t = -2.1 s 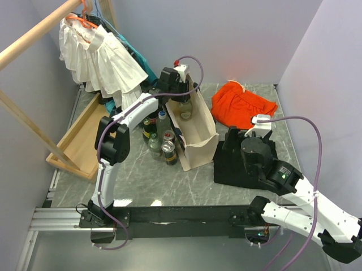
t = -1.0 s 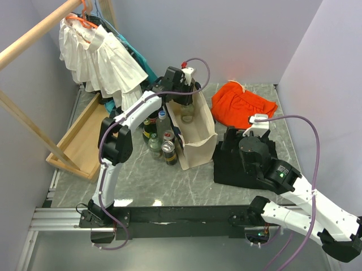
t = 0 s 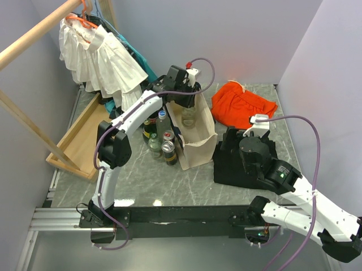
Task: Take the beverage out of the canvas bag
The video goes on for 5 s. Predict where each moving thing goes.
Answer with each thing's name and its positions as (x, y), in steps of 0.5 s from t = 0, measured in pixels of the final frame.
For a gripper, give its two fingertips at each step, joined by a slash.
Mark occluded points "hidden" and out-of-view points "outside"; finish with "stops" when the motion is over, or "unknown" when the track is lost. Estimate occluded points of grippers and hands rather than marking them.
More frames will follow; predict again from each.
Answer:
clear glass bottle: (189, 116) (189, 112) (188, 111) (187, 110) (188, 108) (185, 106) (181, 104) (177, 104) (172, 106) (165, 112) (159, 119)
robot's left gripper: (189, 103)/(194, 105) (190, 99)/(195, 102) (189, 99)/(194, 102) (189, 97)/(194, 100) (189, 95)/(194, 98) (187, 91)/(192, 95) (182, 86)/(188, 90) (179, 87)/(184, 91) (173, 89)/(178, 93) (165, 93)/(171, 97) (157, 100)/(163, 103)
robot's right gripper: (225, 133)/(247, 135) (224, 134)/(246, 135) (222, 134)/(244, 136) (221, 135)/(244, 136) (220, 135)/(242, 136) (218, 136)/(240, 137) (217, 136)/(239, 136) (216, 136)/(238, 137) stops

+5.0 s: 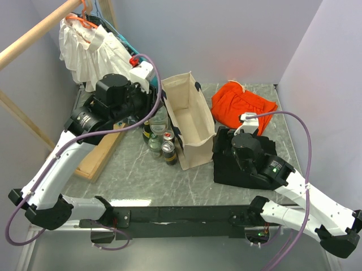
clear glass bottle: (158, 119) (153, 127) (152, 134) (152, 141) (153, 146) (153, 150) (155, 154) (158, 157) (157, 158) stops
robot's left gripper: (156, 100)/(163, 103) (151, 106)/(157, 109) (147, 113)/(153, 115) (147, 124)/(153, 127) (151, 130)/(156, 133) (151, 136)/(156, 138) (150, 141)/(156, 144) (155, 144)/(161, 147) (154, 147)/(160, 149) (152, 148)/(158, 151) (150, 148)/(156, 150)

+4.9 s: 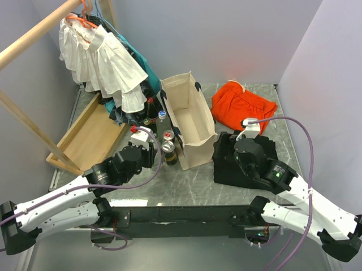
robot's left gripper: (150, 147)/(156, 150) (152, 149)/(158, 151) (153, 149)/(159, 150) (154, 148)/(160, 150) (154, 149)/(160, 151) (153, 149)/(160, 151) (151, 145)/(163, 147) (146, 135)/(167, 139) (146, 129)/(167, 135) (150, 120)/(171, 129) (135, 106)/(154, 112)
robot's right gripper: (215, 143)/(236, 143) (214, 143)/(235, 144) (214, 143)/(235, 144) (214, 143)/(235, 144) (214, 144)/(235, 144) (213, 143)/(234, 144) (212, 143)/(233, 144) (212, 144)/(233, 144) (213, 143)/(234, 144) (223, 142)/(245, 142) (229, 141)/(252, 142)

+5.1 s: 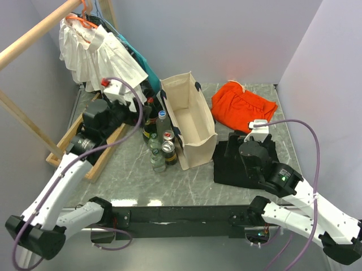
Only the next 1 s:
robot's left gripper: (131, 103)/(150, 108) (118, 99)/(136, 99) (110, 111)/(127, 109)
robot's right gripper: (229, 141)/(252, 141) (252, 125)/(274, 133) (249, 132)/(269, 140)

